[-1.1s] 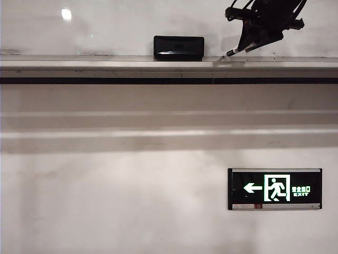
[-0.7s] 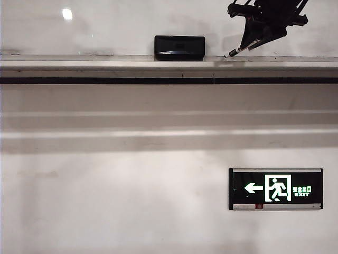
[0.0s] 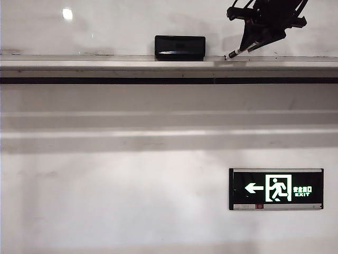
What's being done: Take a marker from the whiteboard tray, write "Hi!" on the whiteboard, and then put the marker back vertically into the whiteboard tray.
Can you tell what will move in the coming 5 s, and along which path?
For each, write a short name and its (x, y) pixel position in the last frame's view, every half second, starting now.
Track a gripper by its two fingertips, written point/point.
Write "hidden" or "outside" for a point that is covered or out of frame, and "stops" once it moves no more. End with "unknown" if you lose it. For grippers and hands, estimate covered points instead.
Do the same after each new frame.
white marker with black ends: (246, 48) (246, 52) (248, 50) (248, 52) (247, 55) (247, 55) (244, 56) stops
robot's right gripper: (239, 50)/(244, 51) (238, 55)/(243, 56) (241, 51)/(247, 52) (240, 54)/(246, 55) (240, 58)/(246, 59) (239, 58)/(244, 59) (235, 59)/(241, 60) (228, 49)/(244, 52) (242, 8)/(244, 9) outside outside

